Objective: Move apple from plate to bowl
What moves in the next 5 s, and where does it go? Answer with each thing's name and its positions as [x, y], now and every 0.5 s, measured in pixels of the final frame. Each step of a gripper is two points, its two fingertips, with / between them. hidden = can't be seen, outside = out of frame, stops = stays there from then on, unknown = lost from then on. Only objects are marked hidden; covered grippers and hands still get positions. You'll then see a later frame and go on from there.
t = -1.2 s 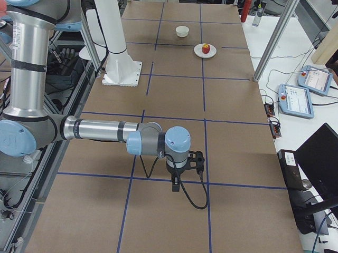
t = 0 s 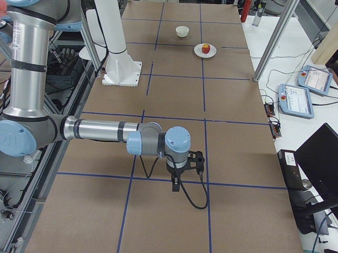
red and yellow apple: [206, 49] [206, 49] [206, 49] [206, 49] [206, 49] [206, 49] [206, 49] [207, 46] [207, 33] [202, 28] [194, 26]
robot's left gripper: outside outside/[208, 5] [210, 23]/[210, 29] [208, 38]/[209, 44] [207, 44]/[208, 50] [206, 47]/[207, 53] [204, 50]/[205, 56] [205, 49]/[207, 53] [206, 36]/[207, 40] [198, 20]/[197, 24] [190, 19]/[189, 22]

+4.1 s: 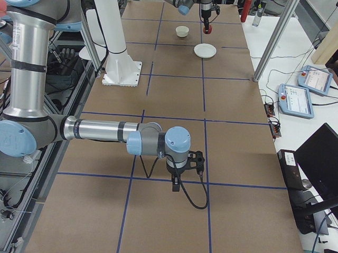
red and yellow apple: [208, 30] [200, 27] [193, 25] [186, 25] [183, 28] [182, 28] stops
robot's left gripper: [205, 32]/[206, 36] [195, 18]/[195, 23] [189, 20]/[188, 24] [185, 28]/[185, 32] [182, 31]/[181, 34] [180, 31]/[180, 34] [180, 31]/[180, 34] [182, 28]/[181, 33] [188, 16]/[186, 21] outside/[186, 3] outside

